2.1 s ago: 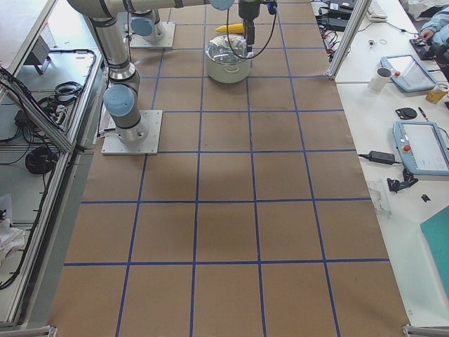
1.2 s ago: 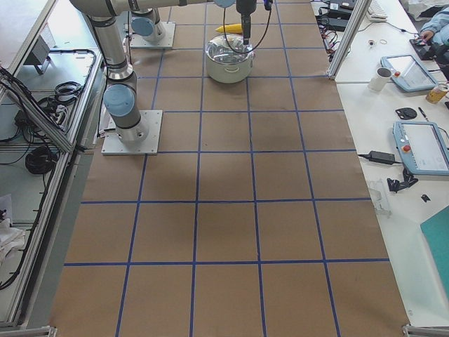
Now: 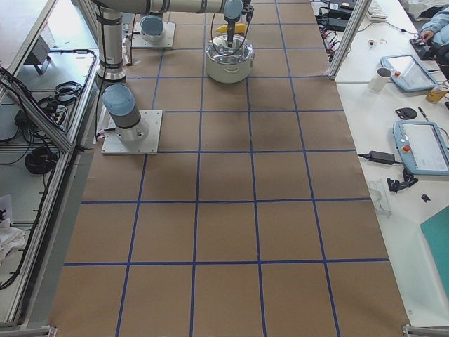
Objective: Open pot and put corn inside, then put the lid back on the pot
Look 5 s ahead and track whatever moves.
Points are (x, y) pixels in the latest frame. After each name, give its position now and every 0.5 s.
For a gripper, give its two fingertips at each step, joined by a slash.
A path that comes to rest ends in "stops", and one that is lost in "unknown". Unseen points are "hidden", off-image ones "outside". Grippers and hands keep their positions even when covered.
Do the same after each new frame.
glass pot lid: (229, 49) (229, 49) (232, 47) (235, 44) (238, 45) (240, 48) (240, 49) (240, 50) (240, 51) stops
yellow corn cob: (231, 29) (231, 29) (230, 27) (230, 25) (230, 18) (229, 11) (226, 20) (223, 30) (226, 39) (228, 49) (231, 58)
robot's left gripper: (240, 6)/(242, 14) (236, 17)/(239, 25) (235, 23)/(237, 30) (237, 27)/(238, 30) (237, 16)/(238, 20) (243, 1)/(243, 5) (241, 14)/(241, 17) (235, 28)/(236, 31) (237, 41)/(238, 44) (236, 45)/(237, 50) (234, 38)/(236, 47)
robot's right gripper: (232, 36)/(230, 46) (230, 36)/(229, 47) (230, 38)/(229, 45) (233, 32)/(233, 38) (240, 34)/(240, 41) (238, 34)/(239, 41) (239, 34)/(239, 41) (239, 35)/(239, 43) (240, 38)/(241, 46) stops

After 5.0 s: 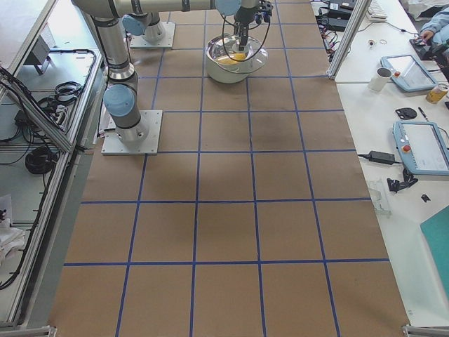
glass pot lid: (241, 55) (239, 52) (238, 48) (232, 44) (229, 42) (229, 44) (229, 46) stops
robot's left gripper: (234, 38)/(236, 47) (247, 19)/(247, 29) outside/(257, 3) outside outside outside outside outside stops
robot's right gripper: (241, 41)/(241, 49) (241, 41)/(240, 48) (239, 36)/(238, 43) (233, 29)/(232, 35) (230, 32)/(229, 38) (230, 34)/(229, 40) (231, 35)/(230, 42) stops

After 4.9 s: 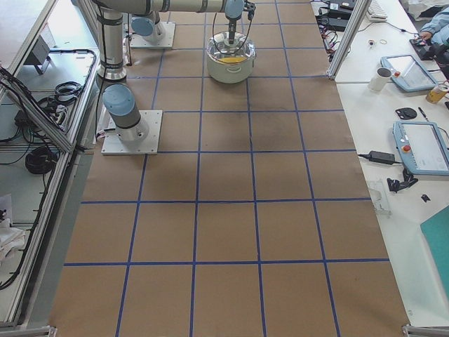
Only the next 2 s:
robot's right gripper: (232, 37)/(232, 43) (232, 35)/(232, 44) (242, 30)/(242, 43) (245, 31)/(246, 44) (247, 32)/(248, 45)

